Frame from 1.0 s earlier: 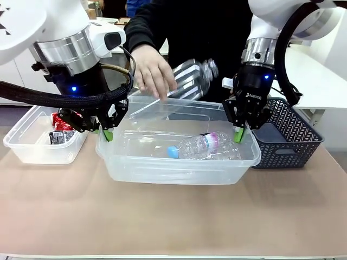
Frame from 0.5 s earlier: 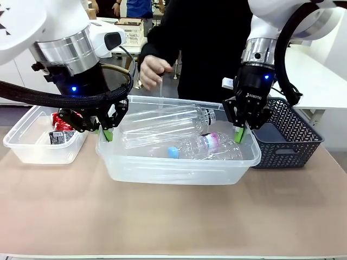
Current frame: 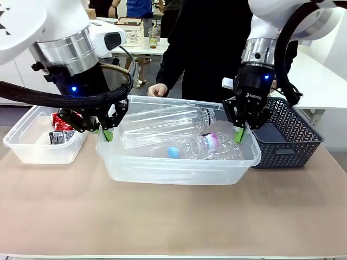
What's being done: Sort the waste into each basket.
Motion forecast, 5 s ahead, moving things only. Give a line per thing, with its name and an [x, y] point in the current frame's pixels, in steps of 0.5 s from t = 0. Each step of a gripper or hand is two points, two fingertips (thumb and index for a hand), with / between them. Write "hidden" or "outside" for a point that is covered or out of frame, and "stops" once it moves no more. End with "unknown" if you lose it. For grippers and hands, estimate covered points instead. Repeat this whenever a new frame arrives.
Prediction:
clear plastic bin: [178, 141] [175, 135] [172, 131] [172, 138] [172, 136] [174, 136] [176, 136] [177, 136] [174, 134] [168, 130] [154, 127]
large clear plastic bottle: [164, 126] [160, 122] [157, 121] [159, 128] [159, 127] [160, 126] [162, 127] [163, 126] [162, 124] [160, 121] [151, 119]
small bottle with blue cap: [200, 146] [196, 138] [193, 134] [196, 138] [195, 137] [196, 136] [197, 137] [197, 136] [194, 135] [189, 133] [172, 131]
hand on the left: [162, 95]/[157, 98] [141, 86]/[152, 101] [126, 83]/[147, 107] [129, 105]/[140, 122] [129, 104]/[140, 122] [130, 104]/[142, 123] [128, 105]/[143, 124] [131, 106]/[142, 123] [133, 106]/[141, 121] [127, 104]/[136, 117] [117, 104]/[126, 113]
hand on the right: [271, 89]/[269, 98] [237, 83]/[232, 103] [208, 83]/[201, 111] [199, 106]/[194, 126] [199, 105]/[193, 128] [202, 105]/[194, 128] [204, 106]/[195, 128] [204, 106]/[196, 128] [203, 105]/[194, 126] [202, 105]/[194, 124] [192, 110]/[187, 128]
robot's left gripper: [110, 138]/[108, 138] [110, 138]/[108, 138] [114, 130]/[112, 130] [121, 136]/[119, 136] [121, 135]/[119, 135] [127, 134]/[113, 134] [135, 125]/[118, 126] [133, 112]/[104, 115] [133, 114]/[104, 118] [134, 113]/[105, 117] [134, 106]/[99, 108]
robot's right gripper: [239, 143]/[238, 143] [239, 143]/[238, 143] [224, 129]/[223, 129] [221, 136]/[220, 135] [222, 136]/[221, 136] [229, 136]/[214, 133] [231, 121]/[212, 111] [227, 117]/[209, 105] [226, 116]/[209, 104] [226, 116]/[208, 104] [268, 110]/[260, 87]

